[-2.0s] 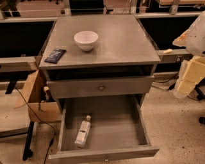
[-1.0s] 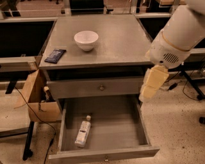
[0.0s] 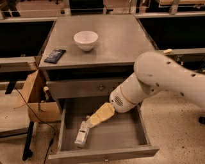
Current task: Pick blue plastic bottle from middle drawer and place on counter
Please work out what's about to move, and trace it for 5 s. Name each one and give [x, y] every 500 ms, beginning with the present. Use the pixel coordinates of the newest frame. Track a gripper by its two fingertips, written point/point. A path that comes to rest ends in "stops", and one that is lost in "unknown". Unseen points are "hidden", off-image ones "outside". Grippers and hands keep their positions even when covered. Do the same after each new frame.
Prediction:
robot gripper with yellow fingers: [88, 126]/[93, 121] [86, 125]/[93, 122] [82, 123]/[92, 121] [77, 125]/[93, 121] [76, 126]/[97, 124] [77, 127]/[103, 127] [78, 128]/[109, 129] [71, 132]/[103, 130] [66, 134]/[99, 131] [63, 134]/[95, 132] [60, 135]/[92, 133]

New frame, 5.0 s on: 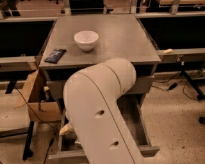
clear plastic bottle with blue label: [83, 132] [83, 132] [83, 132] [83, 132] [83, 132] [83, 132] [81, 132] [80, 133] [83, 130] [88, 125] [97, 117]
robot gripper with yellow fingers: [60, 135]/[92, 133] [64, 128]/[94, 131] [70, 125]/[99, 131] [73, 124]/[101, 131] [70, 127]/[98, 133] [69, 130]/[93, 135] [73, 134]/[87, 136] [73, 134]/[86, 137] [75, 132]/[88, 134] [81, 127]/[94, 129] [90, 119]/[104, 120]

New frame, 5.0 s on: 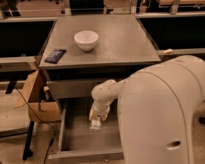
clear plastic bottle with blue label: [97, 117] [108, 113] [117, 113] [125, 107] [132, 93] [138, 79] [140, 66] [120, 52] [106, 43] [101, 40] [106, 42]
robot gripper with yellow fingers: [90, 119]/[104, 120] [102, 118]/[116, 116] [112, 119]/[126, 116] [120, 113]/[135, 110] [126, 99]/[143, 95] [130, 85]/[148, 81] [131, 72]/[150, 68] [110, 56]/[129, 55] [96, 45]/[114, 48] [92, 40]/[108, 46] [98, 41]/[112, 47]

